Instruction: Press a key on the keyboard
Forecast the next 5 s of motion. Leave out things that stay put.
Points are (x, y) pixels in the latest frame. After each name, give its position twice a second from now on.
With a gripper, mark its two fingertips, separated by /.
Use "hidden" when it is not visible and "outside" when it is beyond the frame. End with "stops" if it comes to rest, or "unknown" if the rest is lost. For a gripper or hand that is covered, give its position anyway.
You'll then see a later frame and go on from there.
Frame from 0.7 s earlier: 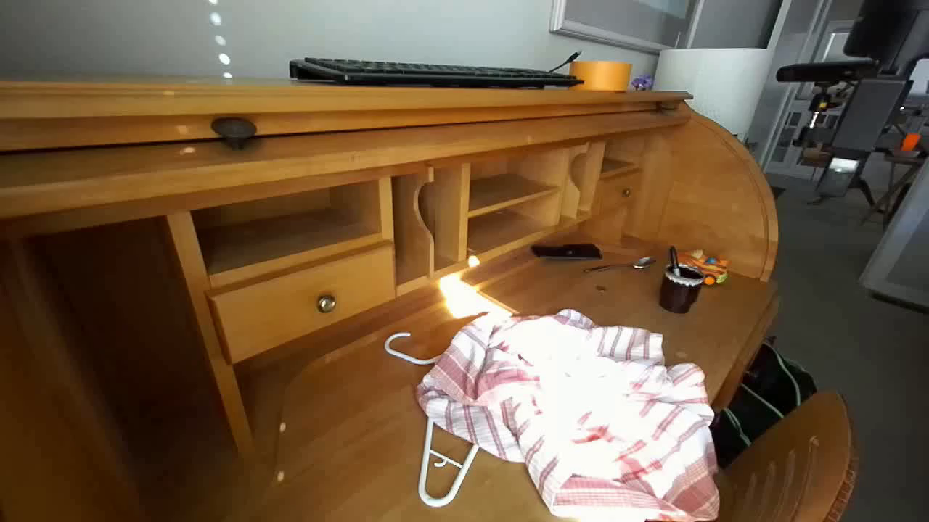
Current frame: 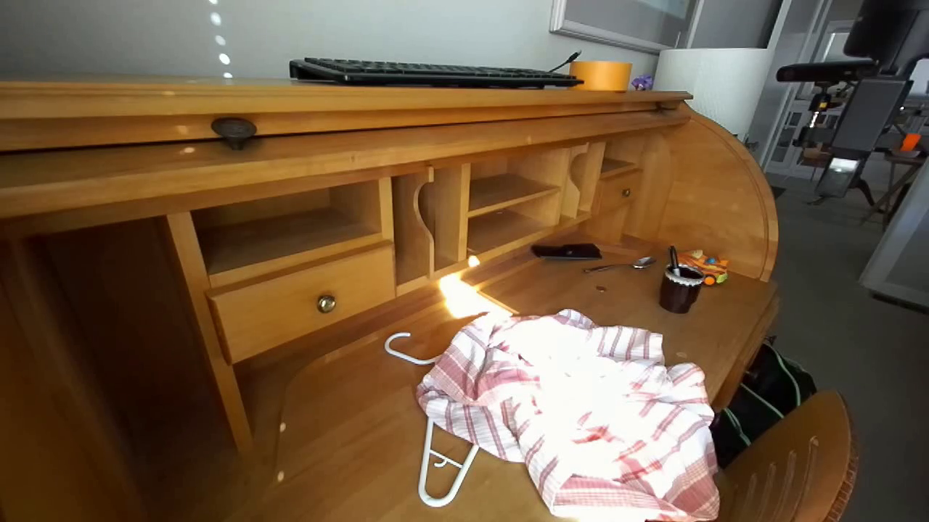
gripper: (842, 170)/(829, 194) (842, 170)/(829, 194) (842, 170)/(829, 194) (806, 133)/(783, 148) (733, 44)/(693, 36) outside outside outside outside outside outside

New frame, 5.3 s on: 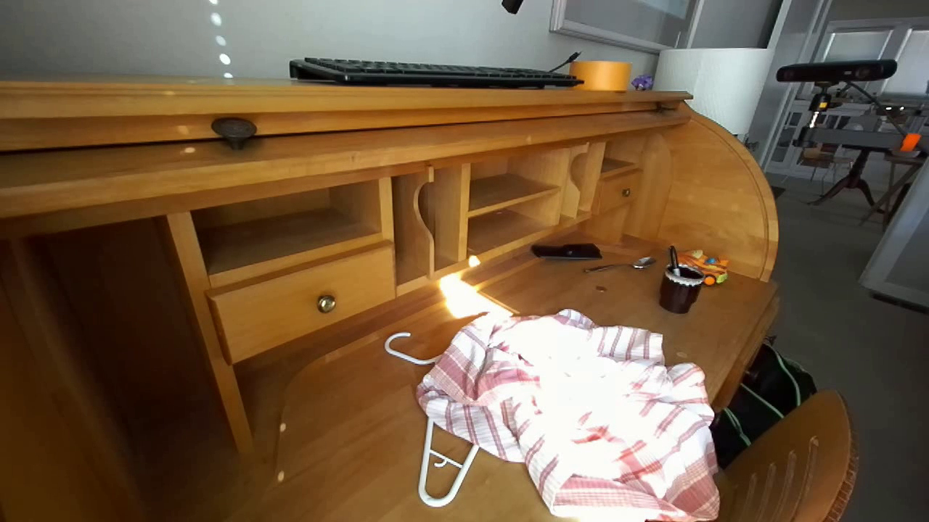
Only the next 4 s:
gripper: (512, 9)/(511, 9) (496, 36)/(496, 36) (489, 48)/(489, 48) (486, 60)/(486, 60) (486, 64)/(486, 64) (487, 67)/(486, 67) (487, 33)/(486, 33) outside outside

